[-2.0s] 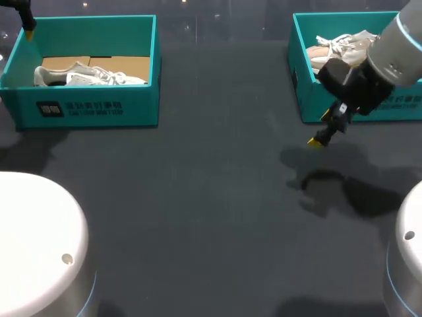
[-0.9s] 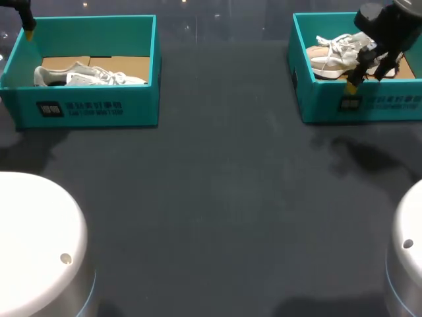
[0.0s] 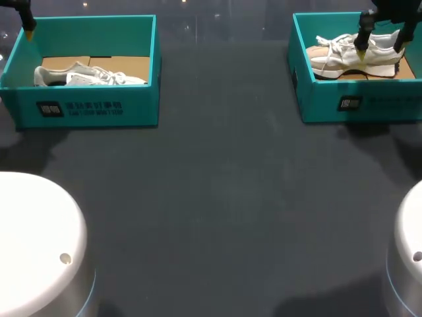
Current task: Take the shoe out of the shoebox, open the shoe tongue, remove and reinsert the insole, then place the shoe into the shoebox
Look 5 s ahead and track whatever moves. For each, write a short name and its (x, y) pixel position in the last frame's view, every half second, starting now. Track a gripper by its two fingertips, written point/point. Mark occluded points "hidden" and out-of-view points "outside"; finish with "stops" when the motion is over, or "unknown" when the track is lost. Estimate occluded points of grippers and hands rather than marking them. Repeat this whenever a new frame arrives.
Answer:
robot's right gripper: (360, 60)/(392, 53) (362, 35)/(394, 28) (371, 39)/(404, 32) (379, 33)/(411, 27) (378, 37)/(409, 31) (385, 40)/(409, 36) (386, 47)/(408, 44) (387, 54)/(405, 52) (386, 58)/(405, 57) (386, 60)/(408, 59) (395, 59)/(401, 58)

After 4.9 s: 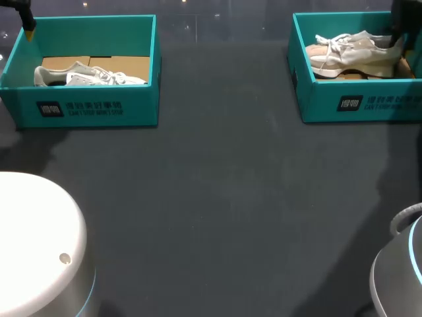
white and beige sneaker: (356, 55) (359, 42) (365, 32) (371, 24) (372, 11) (362, 1) (328, 6) (280, 29) (238, 60) (230, 82) (222, 104)
robot's right gripper: (395, 59)/(402, 59) (398, 47)/(404, 46) (416, 27)/outside outside outside outside outside (335, 24)/(344, 22) (304, 46)/(313, 44) (303, 60)/(311, 59) (285, 111)/(293, 110)

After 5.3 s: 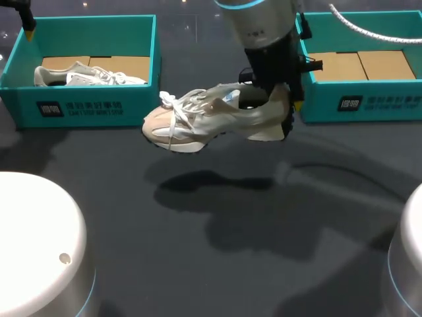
white and beige sneaker: (218, 117) (202, 155) (195, 175) (192, 188) (195, 196) (201, 196) (207, 197) (214, 198) stops
robot's right gripper: (286, 111)/(294, 110) (265, 159)/(273, 158) (262, 170)/(270, 170) (254, 191)/(262, 191) (257, 194)/(264, 194) (264, 193)/(271, 193) (266, 197)/(273, 197) (274, 197)/(281, 197) (269, 199)/(285, 198) (251, 190)/(288, 189) (242, 171)/(279, 163)

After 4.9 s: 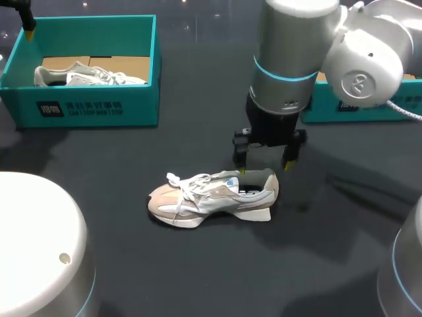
robot's right gripper: (242, 174)/(280, 168) (248, 171)/(277, 152) (255, 174)/(276, 149) (298, 165)/(303, 138) (319, 181)/(312, 150) (323, 181)/(314, 151) (326, 187)/(316, 157) (318, 196)/(308, 166) (314, 205)/(304, 173) (314, 205)/(305, 173) (309, 203)/(302, 172)

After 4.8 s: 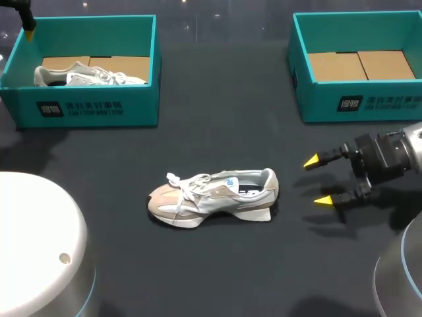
robot's right gripper: (314, 205)/(305, 173) (304, 205)/(299, 174) (295, 208)/(293, 178) (283, 208)/(283, 179) (272, 209)/(272, 181) (266, 211)/(266, 183) (261, 213)/(260, 184) (256, 215)/(255, 185) (251, 214)/(249, 186) stops

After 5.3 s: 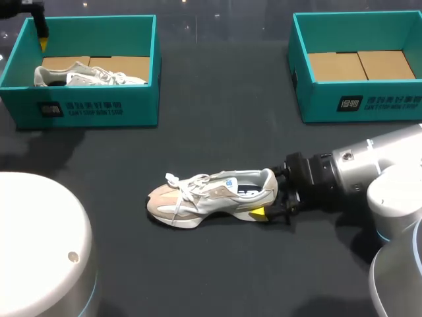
robot's left gripper: (40, 50)/outside (48, 67)/(9, 78) (46, 63)/(17, 78) (50, 74)/(33, 91) (79, 106)/(83, 125) (108, 140)/(129, 161) (134, 150)/(163, 169) (144, 149)/(175, 164) (157, 157)/(194, 166) (182, 171)/(221, 171) (203, 178)/(241, 180)

